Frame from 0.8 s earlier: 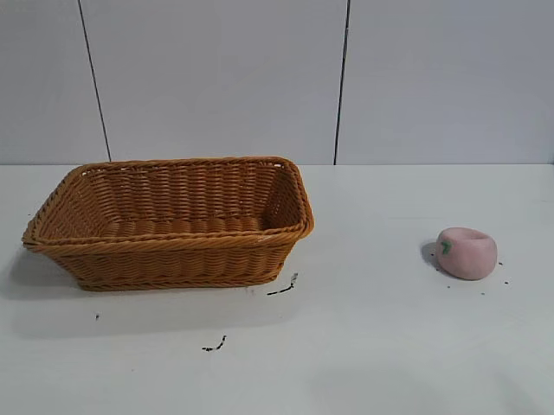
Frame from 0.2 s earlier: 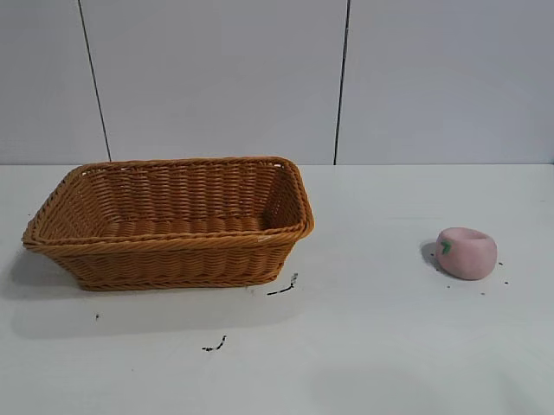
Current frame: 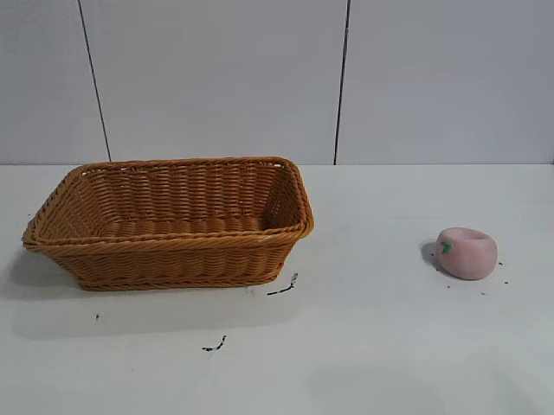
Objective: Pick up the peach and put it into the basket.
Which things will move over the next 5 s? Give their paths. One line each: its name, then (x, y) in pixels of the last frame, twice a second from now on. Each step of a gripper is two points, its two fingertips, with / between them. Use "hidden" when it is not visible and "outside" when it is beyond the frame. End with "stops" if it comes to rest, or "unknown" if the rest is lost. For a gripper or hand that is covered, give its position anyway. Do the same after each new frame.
pink plush peach: (467, 253) (467, 253) (467, 253) (467, 253) (467, 253) (467, 253) (468, 246) (466, 175) (394, 87) (266, 117) (209, 203)
black robot gripper: outside outside (503, 145)/(552, 150) (455, 204)/(537, 209) (432, 217)/(512, 215) (430, 250)/(507, 247) (450, 252)/(490, 239) (456, 184)/(479, 168) (382, 96)/(406, 80) (257, 126)/(277, 110) (196, 211)/(222, 194)

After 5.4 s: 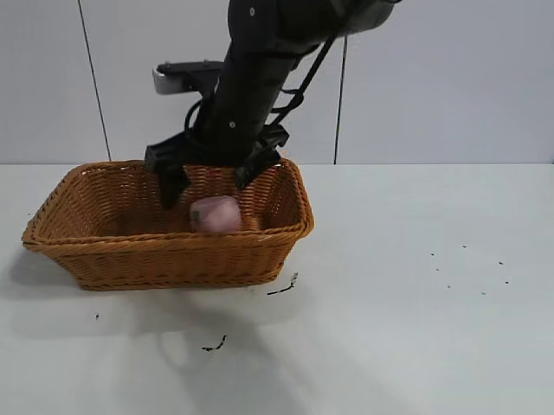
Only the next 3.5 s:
black robot gripper: (167, 208)/(241, 188) (249, 106)/(321, 101) (379, 96)/(449, 96) (415, 104)/(487, 105) outside outside outside outside

